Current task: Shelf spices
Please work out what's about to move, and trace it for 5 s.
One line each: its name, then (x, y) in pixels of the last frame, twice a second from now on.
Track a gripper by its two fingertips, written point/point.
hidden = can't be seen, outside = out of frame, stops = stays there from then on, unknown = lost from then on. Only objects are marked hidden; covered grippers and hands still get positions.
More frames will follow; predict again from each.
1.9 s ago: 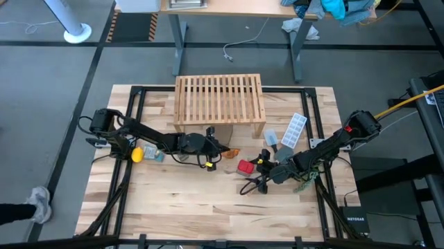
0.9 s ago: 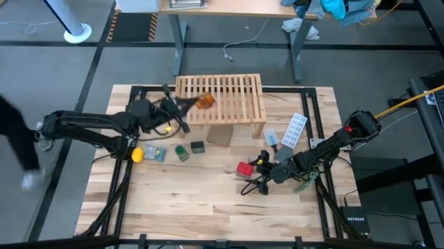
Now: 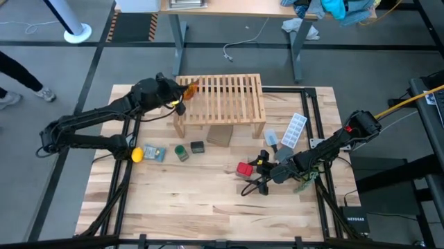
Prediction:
robot's left gripper: (187, 86)/(187, 86) (188, 85)/(188, 85) (190, 83)/(190, 83) (192, 86)/(192, 86) (192, 84)/(192, 84) (192, 85)/(192, 85) (189, 86)/(190, 86) (188, 84)/(192, 89) (189, 81)/(193, 86) (189, 75)/(193, 81) (178, 111)/(180, 116)

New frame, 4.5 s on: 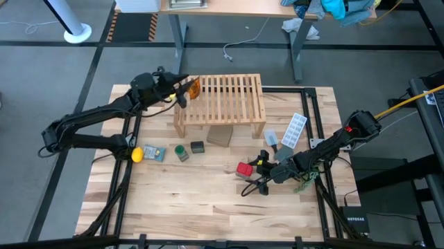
green-lidded spice jar: (182, 153) (182, 153) (182, 153) (182, 153) (184, 153) (186, 154) (186, 154) (186, 154) (186, 154) (188, 153) (191, 153)
robot's left gripper: (189, 75)/(193, 81) (178, 111)/(180, 116) (171, 142)/(172, 147) (171, 152)/(173, 156) (178, 153)/(180, 158) (180, 154)/(182, 159) (180, 158)/(182, 163) (180, 156)/(182, 160) (180, 155)/(183, 159) (184, 156)/(186, 160) (188, 151)/(191, 156)

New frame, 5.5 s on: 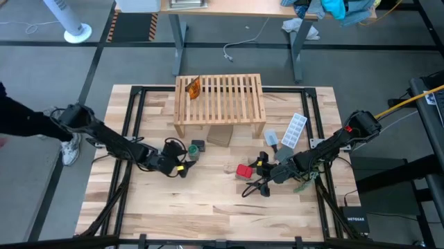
green-lidded spice jar: (194, 153) (196, 154) (197, 154) (198, 155) (203, 161) (205, 154) (202, 126) (200, 103) (201, 106) (201, 106) (203, 110)
robot's left gripper: (188, 151)/(196, 161) (195, 154)/(203, 164) (194, 150)/(203, 159) (198, 152)/(204, 158) (203, 165)/(206, 172) (209, 142)/(212, 150) (205, 110)/(210, 116) (203, 103)/(208, 109) (203, 102)/(209, 111) (205, 98)/(211, 107) (208, 99)/(214, 108)

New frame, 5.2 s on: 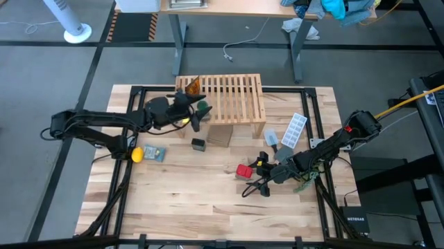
red-lidded spice container: (243, 172) (243, 172) (243, 172) (243, 175) (241, 188) (241, 189) (241, 191) (240, 193) (239, 193) stops
robot's left gripper: (206, 96)/(212, 107) (202, 111)/(205, 123) (186, 138)/(191, 149) (177, 136)/(184, 145) (181, 140)/(187, 148) (181, 141)/(187, 150) (181, 141)/(187, 150) (181, 141)/(187, 150) (182, 145)/(187, 154) (202, 169)/(204, 180) (223, 179)/(224, 188)
robot's right gripper: (246, 183)/(246, 168) (246, 183)/(246, 168) (246, 183)/(246, 168) (246, 183)/(246, 168) (268, 210)/(260, 197) (263, 206)/(256, 192) (254, 195)/(251, 180) (249, 200)/(243, 185) (249, 199)/(247, 186) (248, 192)/(249, 180) (240, 192)/(242, 179)

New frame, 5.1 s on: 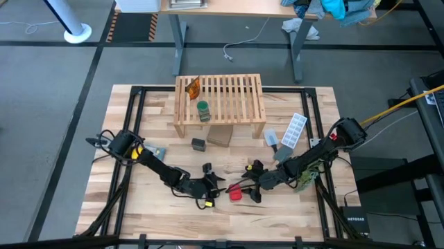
red-lidded spice container: (235, 193) (236, 193) (237, 193) (237, 192) (244, 187) (248, 184) stops
robot's left gripper: (225, 180)/(226, 188) (227, 187)/(227, 188) (226, 194)/(226, 194) (234, 198)/(234, 198) (238, 191)/(238, 191) (237, 193)/(237, 193) (237, 189)/(237, 189) (240, 182)/(240, 182) (241, 184)/(241, 184) (243, 186)/(243, 186) (246, 188)/(246, 188)
robot's right gripper: (240, 190)/(242, 177) (237, 185)/(241, 171) (233, 178)/(236, 165) (232, 178)/(236, 165) (227, 178)/(230, 163) (227, 173)/(231, 158) (250, 175)/(251, 168) (261, 167)/(261, 167) (262, 168)/(262, 168) (258, 170)/(258, 170) (252, 173)/(252, 172)

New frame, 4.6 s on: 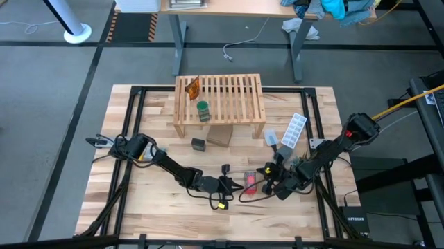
robot's left gripper: (243, 187)/(243, 187) (247, 188)/(247, 189) (248, 186)/(248, 186) (246, 184)/(246, 184) (247, 174)/(247, 175) (253, 172)/(253, 172) (253, 171)/(253, 172) (252, 172)/(252, 173) (250, 172)/(250, 172) stops
robot's right gripper: (257, 170)/(257, 170) (251, 173)/(251, 173) (248, 176)/(248, 176) (251, 167)/(251, 167) (256, 174)/(256, 173) (257, 180)/(257, 180) (259, 192)/(259, 192) (258, 190)/(258, 190) (256, 186)/(256, 186) (252, 177)/(252, 176) (251, 173)/(251, 172)

